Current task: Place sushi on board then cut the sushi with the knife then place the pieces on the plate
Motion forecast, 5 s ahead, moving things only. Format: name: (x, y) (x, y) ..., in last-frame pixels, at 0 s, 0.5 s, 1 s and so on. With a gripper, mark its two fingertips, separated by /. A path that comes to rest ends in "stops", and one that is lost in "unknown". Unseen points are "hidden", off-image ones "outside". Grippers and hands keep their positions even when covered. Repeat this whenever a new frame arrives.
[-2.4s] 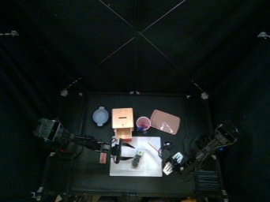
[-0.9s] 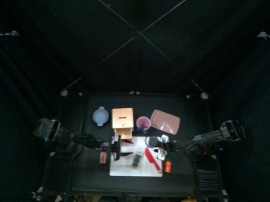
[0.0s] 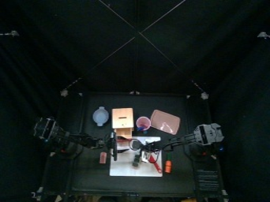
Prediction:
robot's left gripper: (128, 139)/(127, 150) (128, 140)/(127, 150) (127, 139)/(127, 149) (127, 139)/(127, 149) (127, 138)/(127, 149) (127, 138)/(127, 149) (127, 138)/(127, 148) (128, 138)/(128, 148) (128, 138)/(128, 148) (126, 137)/(126, 147) (121, 134)/(121, 145)
robot's right gripper: (138, 157)/(139, 151) (140, 157)/(141, 148) (141, 154)/(142, 146) (143, 153)/(144, 146) (144, 153)/(145, 145) (140, 155)/(141, 147) (146, 151)/(146, 150) (147, 154)/(148, 146) (144, 153)/(145, 144) (140, 150)/(144, 142) (140, 154)/(143, 146)

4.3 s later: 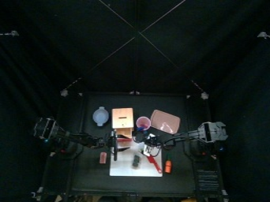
sushi roll piece: (142, 150) (142, 150) (142, 150) hidden hidden (155, 122) stops
robot's left gripper: (128, 138)/(128, 148) (121, 135)/(121, 145) stops
robot's right gripper: (141, 152)/(144, 143) (140, 153)/(143, 145) (140, 154)/(143, 146) (153, 143)/(156, 137) (154, 126)/(158, 120) (154, 123)/(158, 117) (154, 123)/(157, 117) (153, 125)/(156, 118) (150, 145)/(153, 137) (139, 156)/(139, 155) (136, 160)/(137, 151)

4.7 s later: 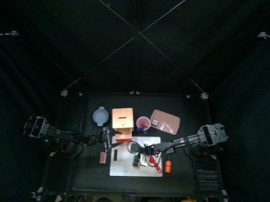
sushi roll piece: (137, 159) (137, 159) (137, 159) (137, 159) (137, 158) (137, 157) (138, 156) hidden hidden (160, 121) (160, 121)
robot's right gripper: (136, 158)/(137, 155) (136, 161)/(137, 151) (135, 157)/(137, 147) (135, 158)/(137, 148) (135, 158)/(137, 149) (136, 157)/(137, 150) (136, 154)/(137, 149) (141, 152)/(142, 147) (159, 129)/(162, 125) (157, 121)/(163, 117) (154, 133)/(159, 126)

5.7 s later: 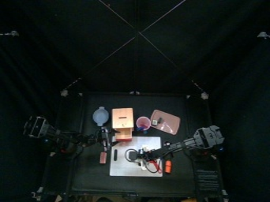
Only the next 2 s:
sushi roll piece: (138, 159) (138, 159) (139, 158) hidden (166, 126)
robot's right gripper: (138, 164)/(138, 154) (137, 163)/(137, 155) (140, 159)/(140, 151) (162, 131)/(166, 126) (163, 125)/(169, 120)

